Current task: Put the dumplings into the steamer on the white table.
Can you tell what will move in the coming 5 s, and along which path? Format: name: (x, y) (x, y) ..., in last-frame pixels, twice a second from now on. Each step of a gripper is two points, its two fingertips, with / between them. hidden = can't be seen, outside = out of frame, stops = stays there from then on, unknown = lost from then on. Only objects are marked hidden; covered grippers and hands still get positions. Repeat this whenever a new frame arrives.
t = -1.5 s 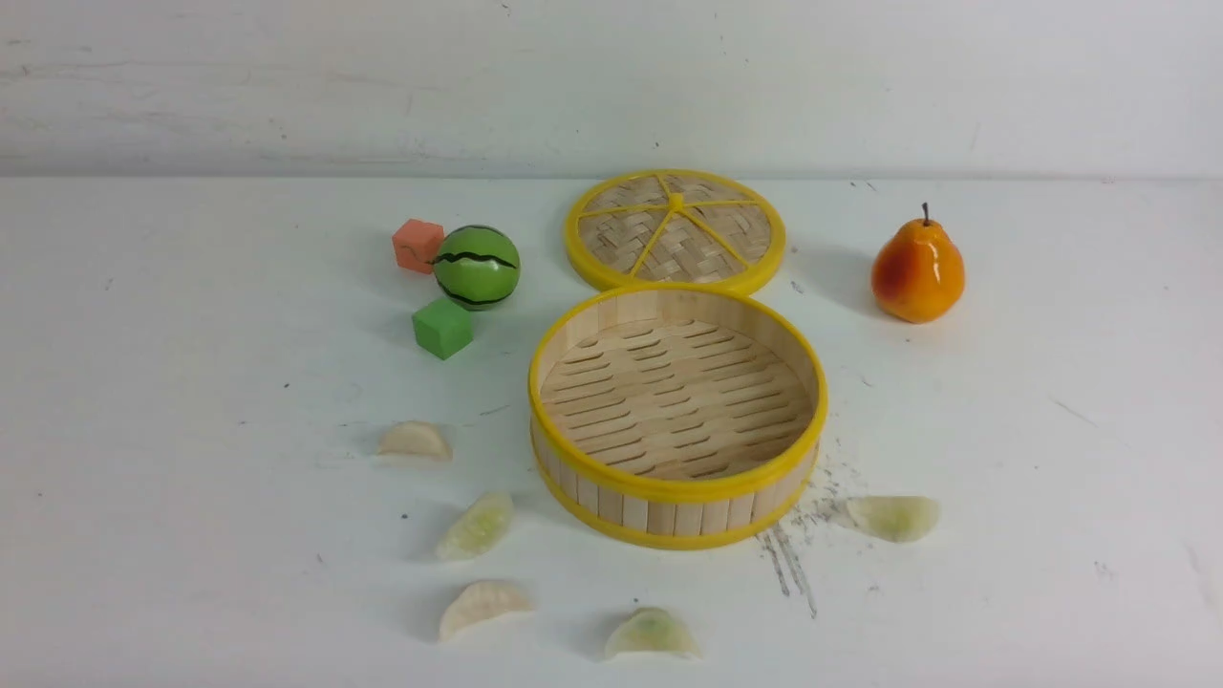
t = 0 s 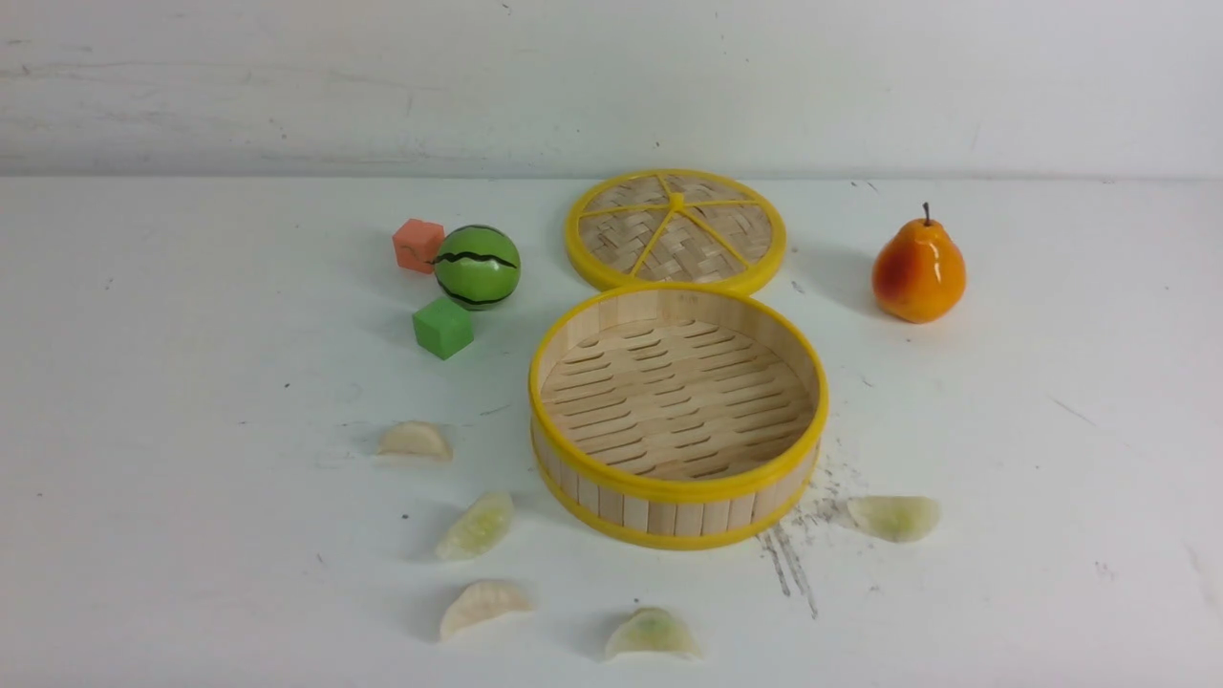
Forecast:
robot's left gripper: outside outside outside outside (15, 658)/outside outside (4, 574)/(4, 574) (261, 473)/(293, 473) (387, 457)/(469, 412) (401, 449)/(454, 400) (384, 437)/(404, 426)
robot's right gripper: outside outside outside outside outside outside (1125, 424)/(1125, 424) (959, 568)/(960, 567) (962, 574)/(964, 572) (969, 582)/(971, 579) (967, 583)/(970, 578)

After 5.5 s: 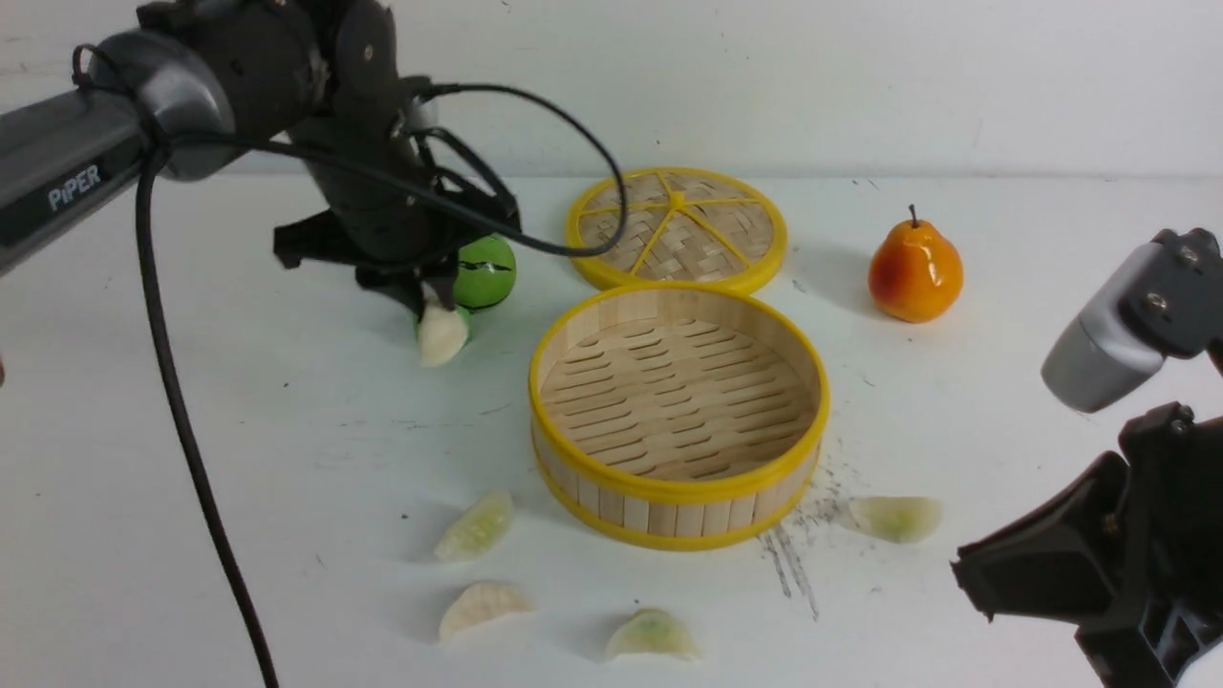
white dumpling: (440, 333) (584, 395) (569, 398) stops
pale green dumpling: (476, 527) (476, 527) (476, 527) (476, 527) (476, 527) (480, 506) (529, 407) (613, 386) (698, 365) (715, 361) (715, 361)
robot's left gripper: (431, 304)/(451, 301) (707, 341)/(707, 341) (678, 270)/(678, 270) (487, 279)/(487, 279) (433, 474)/(484, 499) (461, 524)/(513, 549) (570, 350)/(613, 359) (703, 343)/(742, 342) (669, 331)/(745, 335) (546, 94)/(651, 111) (397, 507)/(459, 572)
robot's right gripper: (966, 584)/(970, 578) (1074, 587)/(1079, 577) (1139, 630)/(1145, 615) (1129, 588)/(1136, 572) (1123, 571)/(1132, 554) (1124, 593)/(1133, 576) (1126, 593)/(1136, 575) (1131, 607)/(1142, 586) (1136, 611)/(1148, 588) (1136, 611)/(1148, 587) (1132, 595)/(1145, 570)

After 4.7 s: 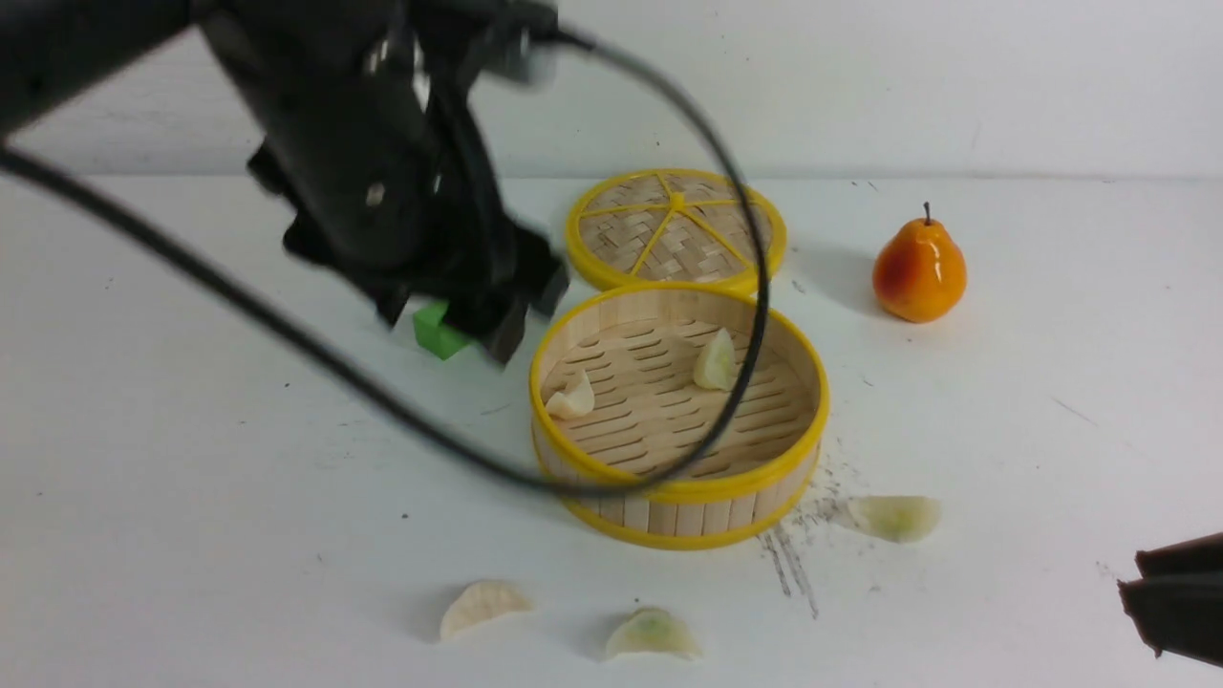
white dumpling: (483, 608) (483, 608) (535, 505) (630, 345) (650, 362) (653, 365) (655, 363) hidden hidden hidden hidden
pale green dumpling: (652, 634) (652, 634) (652, 634) (652, 634) (652, 634) (652, 634) (652, 634) (652, 634) hidden (637, 479) (628, 412)
robot's left gripper: (406, 289)/(504, 332) (449, 538)/(498, 595) (481, 602)/(501, 623) (622, 310)/(652, 314) (645, 354)/(675, 355) (612, 255)/(690, 263) (592, 366)/(660, 411) (619, 556)/(655, 621) (656, 605)/(672, 637) (666, 377)/(695, 393) (624, 425)/(652, 433)
robot's right gripper: (1135, 609)/(1148, 584) (1132, 596)/(1145, 571) (1134, 607)/(1147, 580) (1130, 594)/(1145, 567) (1130, 597)/(1146, 568) (1126, 584)/(1143, 554) (1203, 598)/(1221, 568) outside outside outside outside

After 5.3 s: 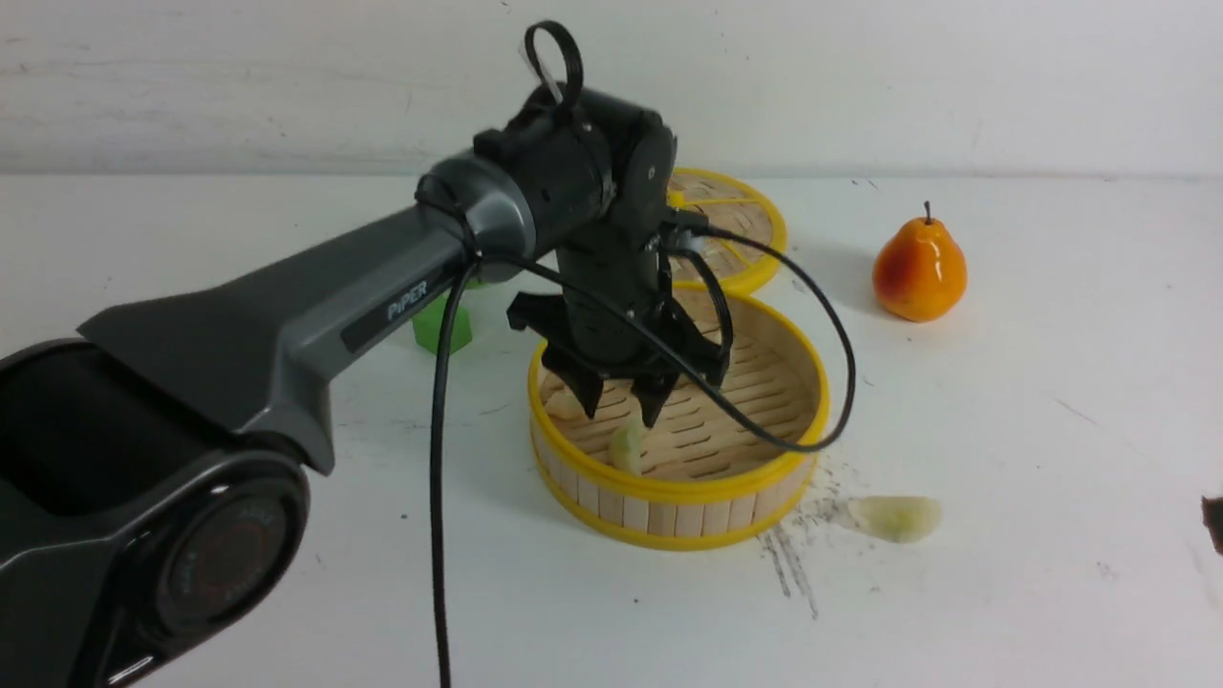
pale green dumpling: (894, 516) (894, 516) (895, 517) (899, 523) (894, 451) hidden (705, 417) stops
green toy watermelon: hidden (464, 247) (464, 247) (463, 252) (467, 260) (480, 269) (479, 269) (474, 264) (469, 259) (465, 253) (462, 247)
robot's left gripper: (600, 401)/(652, 417) (519, 114)/(535, 117) (270, 513)/(270, 513) (184, 620)/(184, 620) (145, 609)/(145, 609) outside outside outside stops
robot's right gripper: (1214, 527)/outside (1022, 421)/(1022, 421) (912, 505)/(943, 484) (863, 546)/(897, 507) (831, 410)/(859, 390) (691, 417)/(727, 403) (730, 289)/(775, 277) (1063, 224)/(1063, 224) outside outside outside

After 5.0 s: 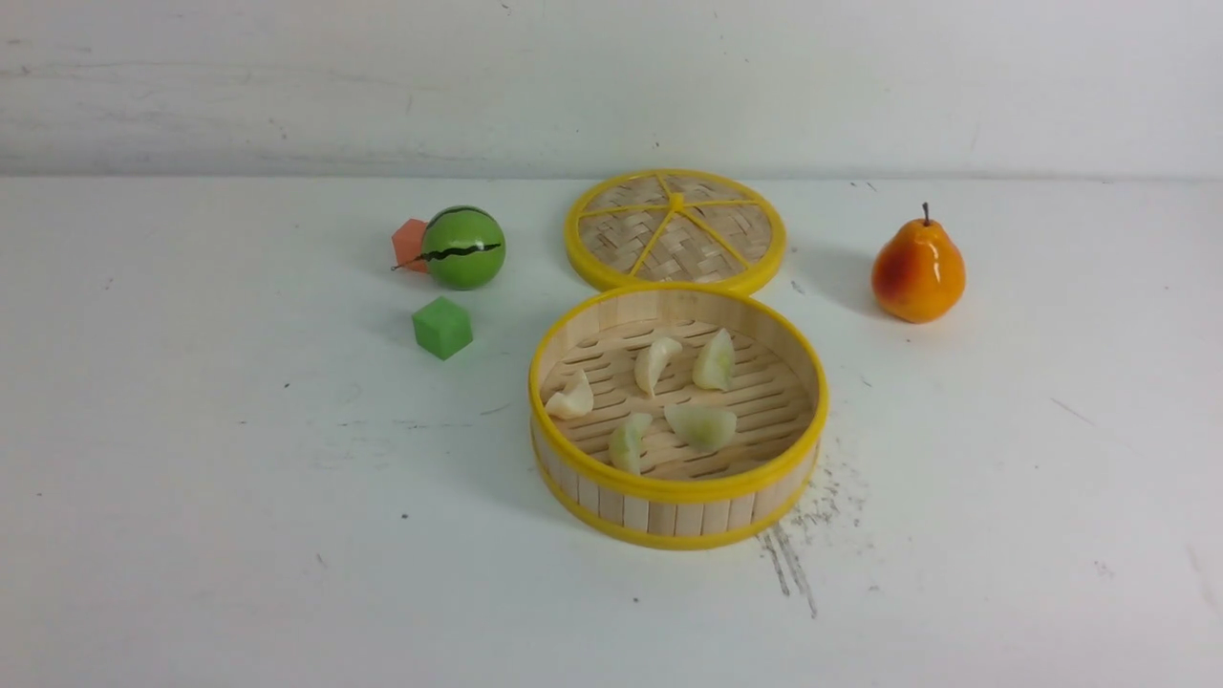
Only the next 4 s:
robot's left gripper: outside outside outside outside (30, 611)/(33, 611) outside outside outside outside

